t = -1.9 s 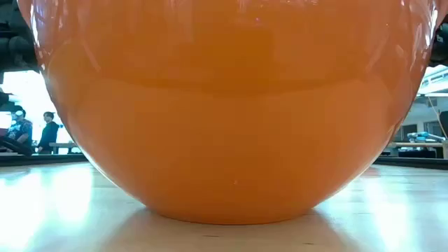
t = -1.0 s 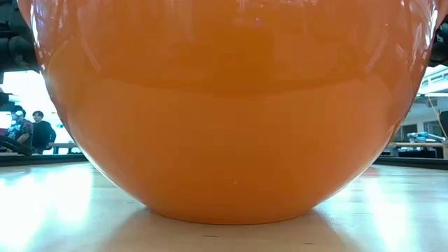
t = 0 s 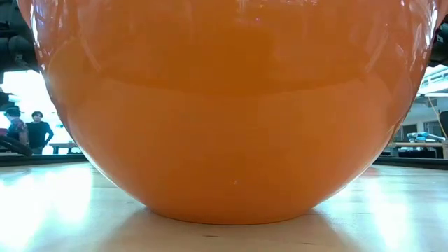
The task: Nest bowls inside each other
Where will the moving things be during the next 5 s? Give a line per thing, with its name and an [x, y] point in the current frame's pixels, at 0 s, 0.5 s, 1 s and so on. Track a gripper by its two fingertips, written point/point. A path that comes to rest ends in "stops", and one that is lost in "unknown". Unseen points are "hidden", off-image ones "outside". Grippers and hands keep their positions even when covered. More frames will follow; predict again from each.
orange bowl: [234, 91] [234, 91] [234, 91] [234, 91] [234, 91] [234, 91] [234, 91] [234, 91] [234, 91] [234, 91] [245, 92]

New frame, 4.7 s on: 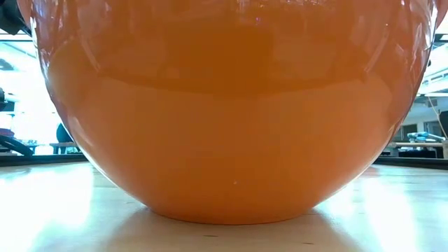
orange bowl: [234, 91] [253, 93] [273, 94] [258, 101] [215, 100] [216, 101] [226, 121] hidden hidden hidden hidden
left gripper: outside outside outside [157, 82]/[162, 71] [157, 71]/[161, 57] [135, 80]/[137, 69] [94, 106]/[100, 96] [42, 111]/[50, 101] [0, 111]/[10, 101] [0, 87]/[6, 80] [0, 63]/[2, 59]
right gripper: outside outside outside outside [235, 83]/[239, 84] [239, 89]/[241, 91] [248, 110]/[251, 112] [243, 106]/[249, 110] [236, 100]/[243, 106] [215, 81]/[224, 91] [195, 63]/[205, 76]

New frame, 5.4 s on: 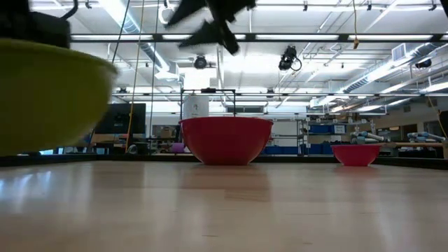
green bowl: [34, 96] [134, 77] [179, 76] hidden hidden hidden hidden hidden hidden hidden hidden
left gripper: [14, 62]/[21, 59] [117, 68]/[120, 64] [153, 65]/[157, 61] [151, 64]/[159, 58] [150, 63]/[161, 54] [150, 61]/[163, 51] [157, 60]/[167, 49] [184, 60]/[191, 44] [207, 70]/[214, 51] [206, 71]/[212, 54] [201, 67]/[206, 51]
right gripper: [165, 27]/[178, 47] [162, 24]/[179, 38] [198, 71]/[205, 74] [212, 92]/[221, 94] [227, 113]/[238, 115] [247, 124]/[258, 126] [290, 97]/[295, 99] [380, 96]/[381, 98] [447, 109]/[447, 111] outside [358, 92]/[364, 93]

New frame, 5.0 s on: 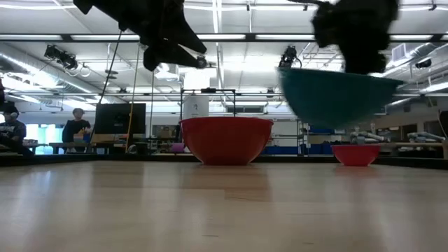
teal bowl: [339, 97] [243, 66] [231, 120] [227, 128] hidden hidden hidden hidden hidden hidden hidden
small pink bowl: [356, 155] [356, 155] [356, 155] [356, 155] [356, 155] [356, 155] [356, 155] [350, 151] [320, 131] [291, 112] [250, 92]
left gripper: [201, 67]/[206, 51] [179, 59]/[186, 47] [175, 66]/[184, 55] [172, 71]/[182, 61] [164, 82]/[174, 72] [156, 87]/[165, 77] [142, 93]/[153, 83] [136, 92]/[148, 81] [137, 95]/[149, 86] [138, 98]/[150, 90] [139, 100]/[150, 93]
right gripper: [358, 92]/[364, 93] [260, 72]/[262, 75] [251, 124]/[254, 127] [236, 118]/[245, 125] [238, 98]/[249, 106] [264, 107]/[271, 110] [291, 118]/[297, 117] [284, 115]/[288, 115] [275, 108]/[278, 108] [266, 100]/[269, 102] [242, 89]/[244, 91]

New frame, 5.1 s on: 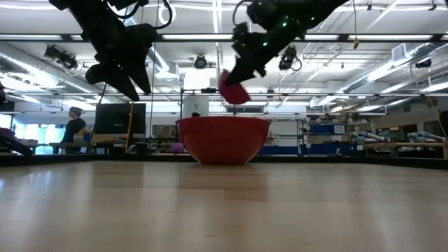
small pink bowl: [232, 88] [223, 123] hidden hidden hidden hidden hidden hidden hidden hidden hidden
left gripper: [139, 100]/[150, 93] [137, 100]/[150, 91] [141, 89]/[152, 77] outside outside outside [132, 25]/[132, 21] [132, 37]/[132, 33] [120, 36]/[120, 33] [118, 48]/[118, 44] [119, 55]/[119, 51]
right gripper: [225, 83]/[227, 85] [220, 118]/[223, 120] [237, 94]/[249, 97] outside outside outside [328, 0]/[329, 0] [350, 14]/[351, 11] [356, 28]/[357, 24] [349, 40]/[350, 36] [347, 42]/[347, 38]

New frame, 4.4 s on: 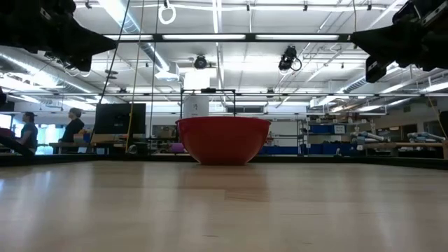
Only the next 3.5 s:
left gripper: [118, 46]/[118, 43] [119, 53]/[119, 50] [120, 61]/[120, 57] [121, 67]/[121, 63] stops
right gripper: [349, 39]/[350, 35] [347, 42]/[348, 38] [345, 44]/[345, 40] stops

